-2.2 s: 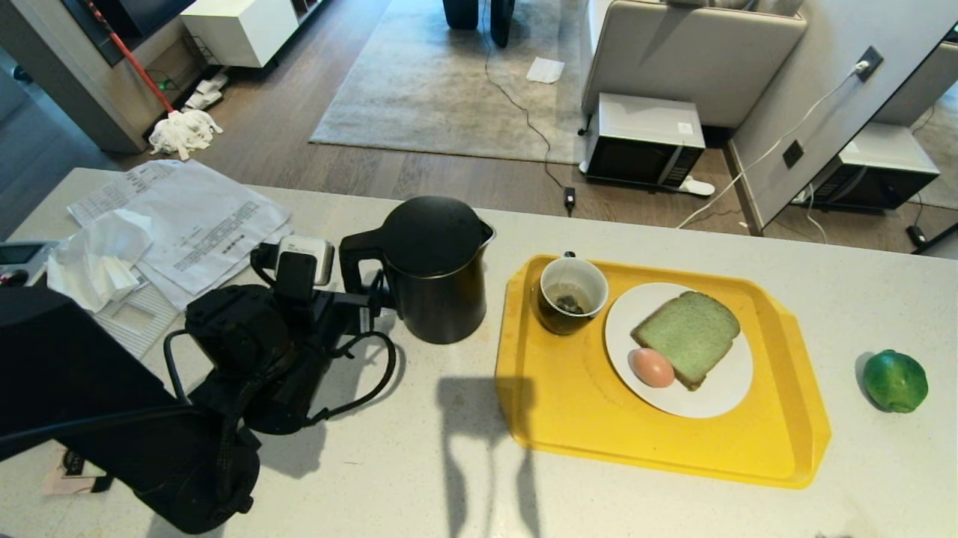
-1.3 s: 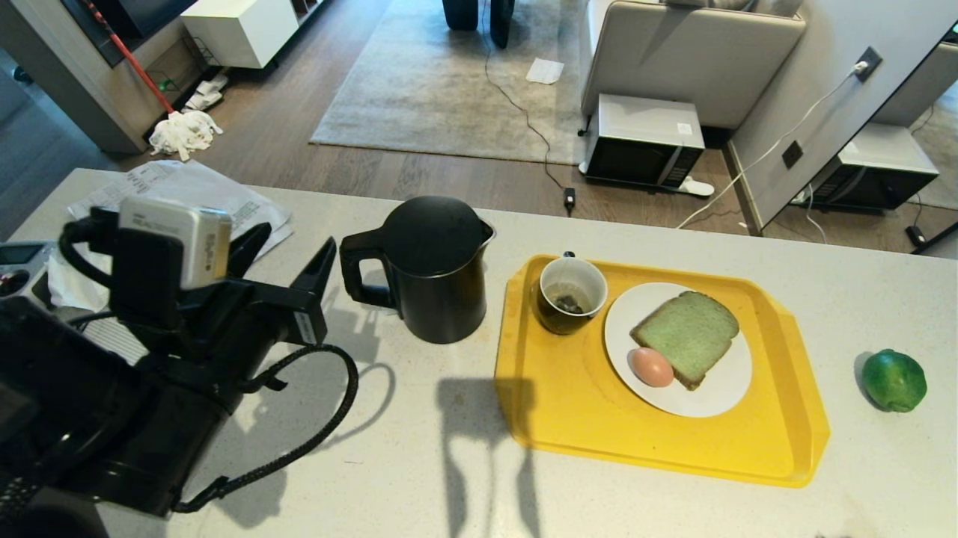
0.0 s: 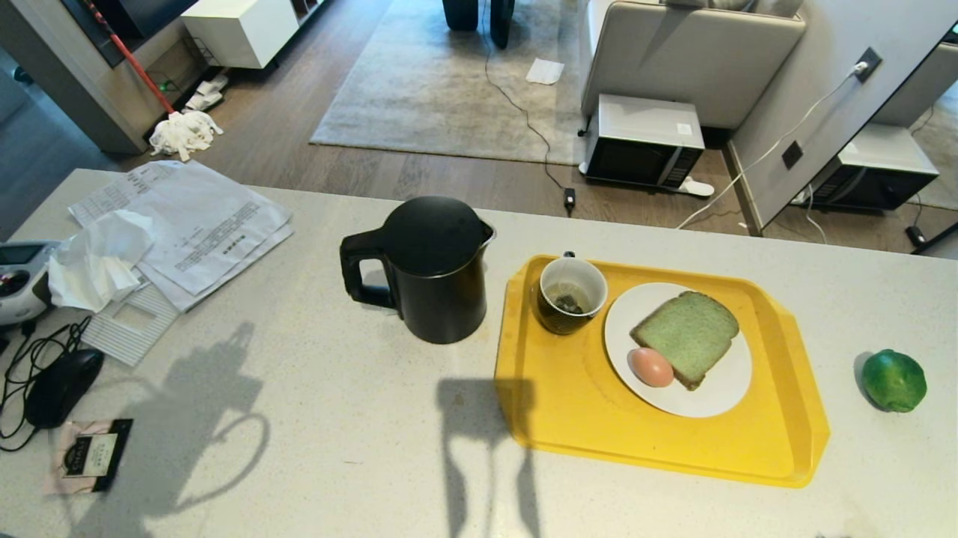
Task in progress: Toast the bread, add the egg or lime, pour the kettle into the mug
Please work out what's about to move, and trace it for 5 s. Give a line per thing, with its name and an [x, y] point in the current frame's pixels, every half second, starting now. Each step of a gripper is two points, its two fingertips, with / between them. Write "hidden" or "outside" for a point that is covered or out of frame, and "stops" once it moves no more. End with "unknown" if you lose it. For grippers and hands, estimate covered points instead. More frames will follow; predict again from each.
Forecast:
robot's left gripper: outside [11, 505]/[13, 505] outside stops

